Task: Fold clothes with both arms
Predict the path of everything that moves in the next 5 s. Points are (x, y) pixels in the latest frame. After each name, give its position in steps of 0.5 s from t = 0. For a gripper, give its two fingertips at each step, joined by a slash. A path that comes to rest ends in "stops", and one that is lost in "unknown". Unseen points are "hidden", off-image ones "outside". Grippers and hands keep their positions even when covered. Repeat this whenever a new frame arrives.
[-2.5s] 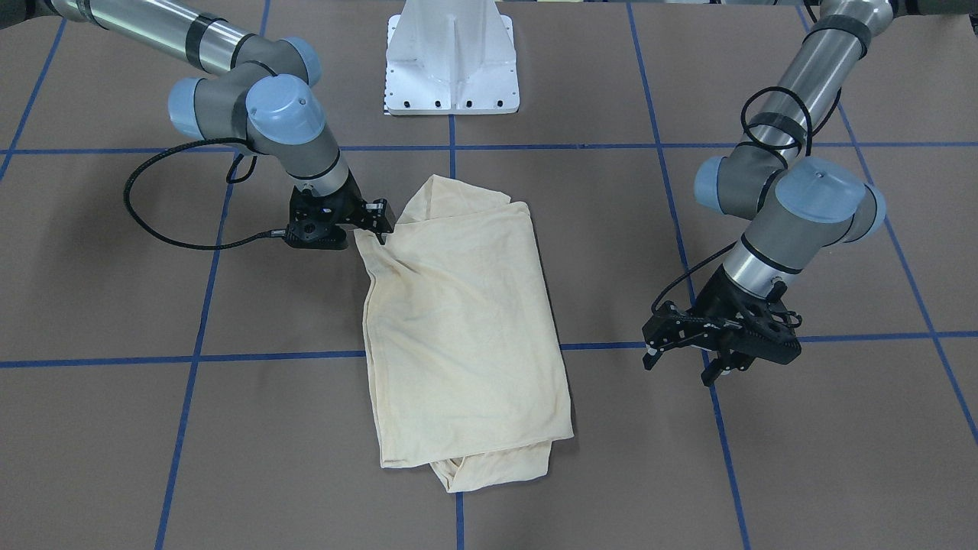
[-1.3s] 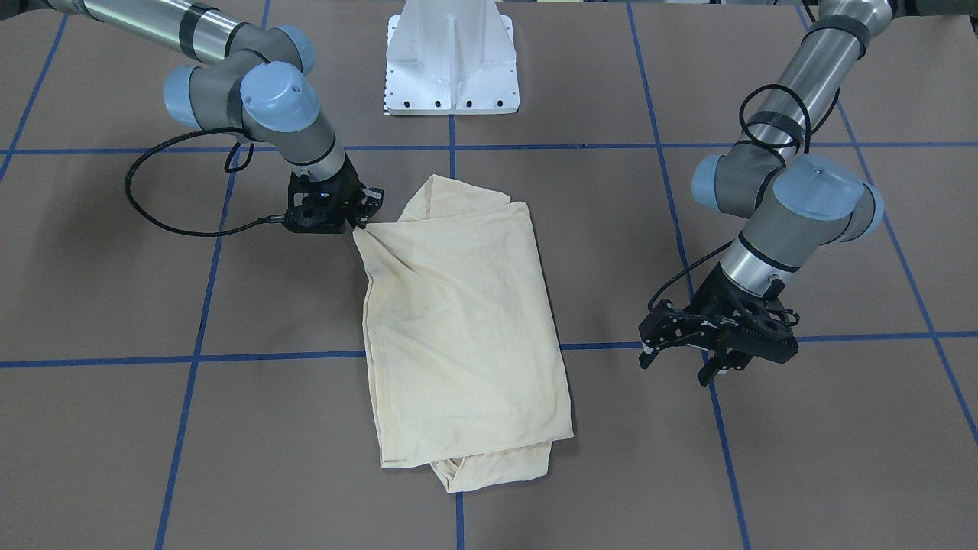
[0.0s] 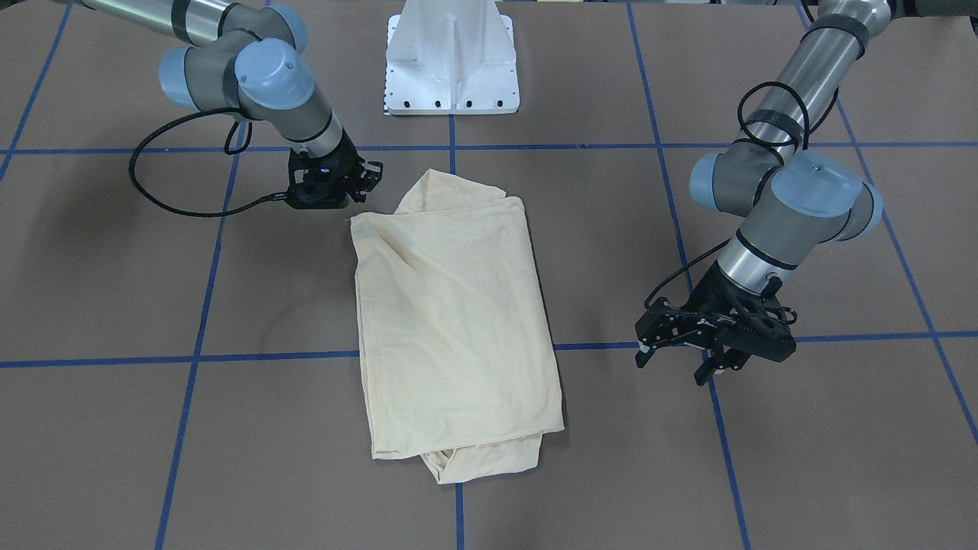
robot's left gripper: (694, 382)/(639, 365) (660, 345)/(610, 327) (583, 249)/(542, 237) (541, 216)/(502, 212) (529, 205)/(491, 203) stops
robot's right gripper: (363, 199)/(360, 199) (379, 197)/(349, 198) (387, 201)/(337, 203) (395, 197)/(346, 198) (398, 198)/(348, 198) (396, 200)/(347, 199) (395, 201)/(345, 201) stops

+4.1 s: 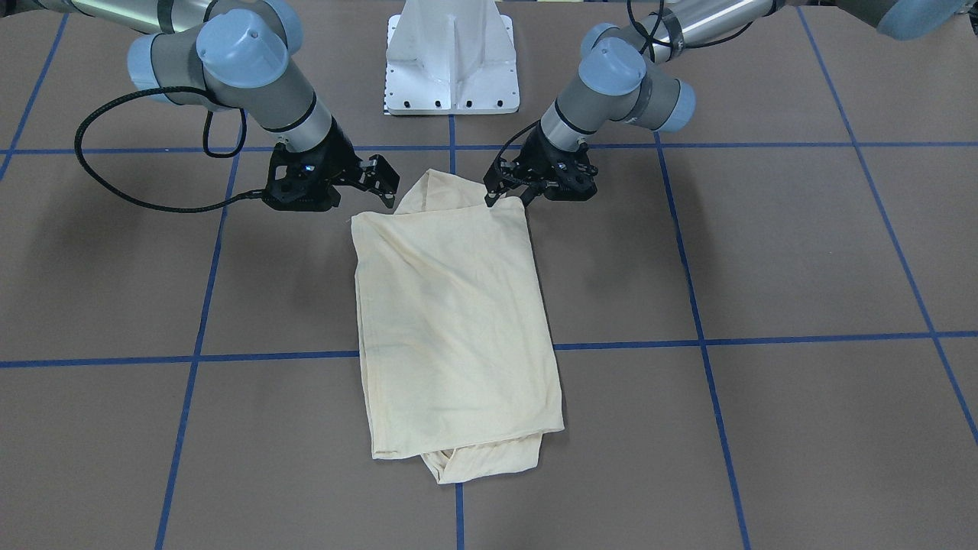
robot's left gripper: (519, 205)/(487, 204) (520, 206)/(487, 205) (522, 208)/(490, 208) (513, 209)/(494, 209) (504, 210)/(503, 210) stops
robot's right gripper: (391, 204)/(341, 204) (389, 205)/(340, 204) (389, 206)/(339, 205) (387, 208)/(337, 207) (387, 209)/(337, 206) (401, 209)/(354, 199) (432, 221)/(387, 206) (431, 230)/(387, 214) (423, 228)/(380, 212) (426, 224)/(383, 208) (429, 221)/(388, 205)

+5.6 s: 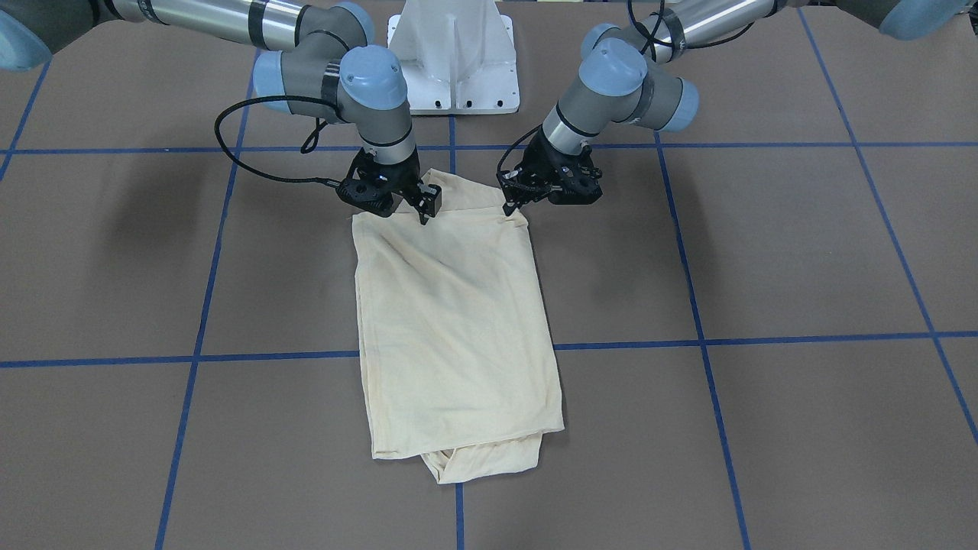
cream folded garment: (455, 327) (455, 327) (455, 327) (455, 323) (451, 305) (449, 290) (447, 275) (447, 290) (449, 309) (451, 321) (451, 324)
robot's left gripper: (506, 214)/(505, 214) (506, 213)/(505, 213) (505, 213)/(504, 213) (505, 211)/(504, 211) (487, 178)/(486, 178) (474, 145)/(473, 145) (484, 162)/(483, 162) (513, 199)/(512, 198) (512, 246)/(510, 246) (530, 297)/(529, 297) (533, 313)/(532, 313)
robot's right gripper: (424, 221)/(392, 209) (419, 220)/(401, 213) (410, 220)/(407, 219) (411, 216)/(407, 215) (412, 183)/(409, 182) (415, 145)/(412, 143) (407, 167)/(404, 166) (401, 207)/(398, 206) (407, 277)/(404, 276) (412, 318)/(409, 316) (418, 347)/(414, 346)

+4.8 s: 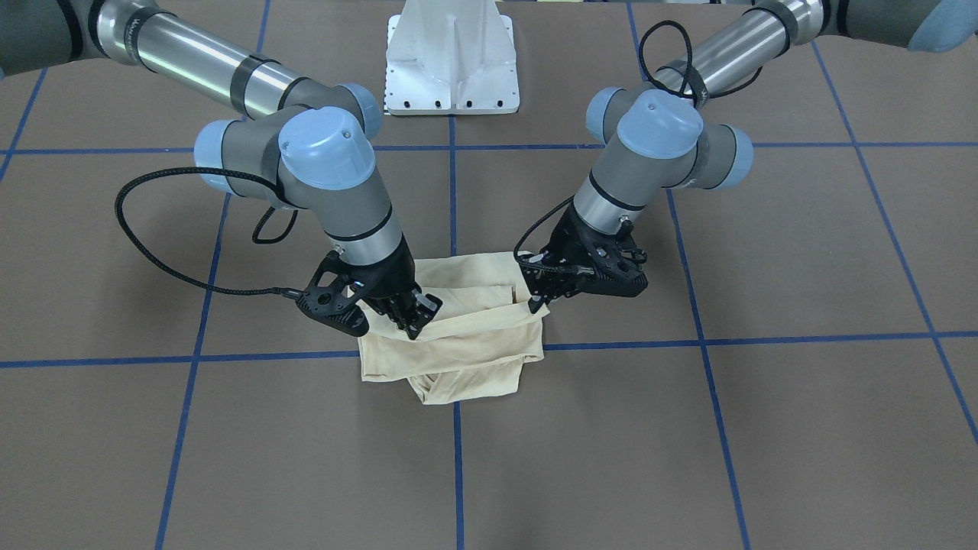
robot's left gripper: (534, 310)/(532, 310) (528, 321)/(527, 321) (527, 333)/(526, 333) (539, 334)/(515, 331) (573, 342)/(524, 338) (631, 345)/(580, 341) (746, 349)/(692, 340) (906, 347)/(842, 338) outside/(914, 331) outside/(929, 331) outside/(937, 307)
robot's right gripper: (415, 335)/(411, 333) (420, 355)/(416, 353) (423, 355)/(419, 353) (432, 363)/(403, 351) (414, 391)/(364, 368) (350, 423)/(294, 403) (251, 425)/(186, 414) (118, 422)/(46, 416) (34, 417)/outside (20, 412)/outside outside

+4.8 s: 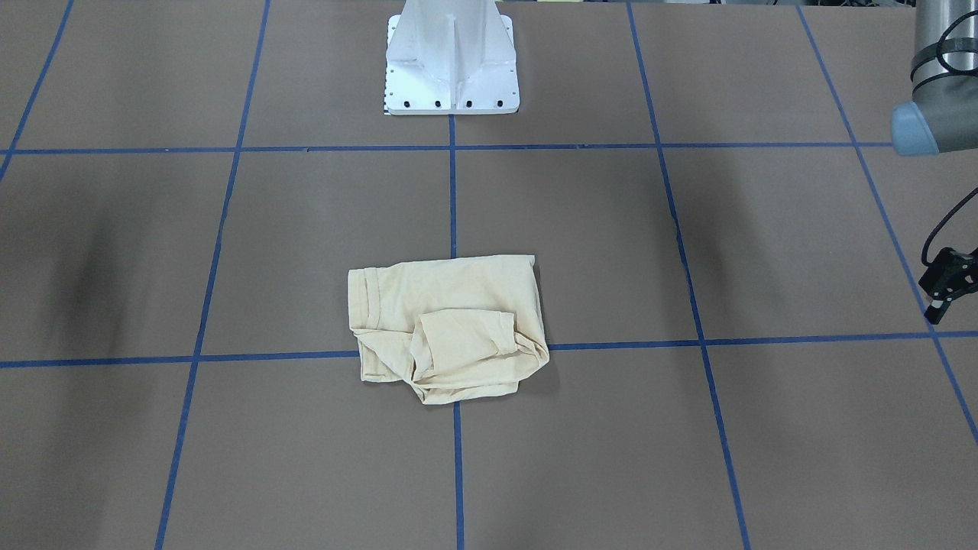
robot's left gripper: outside/(932, 322) outside outside outside outside outside outside outside outside stops

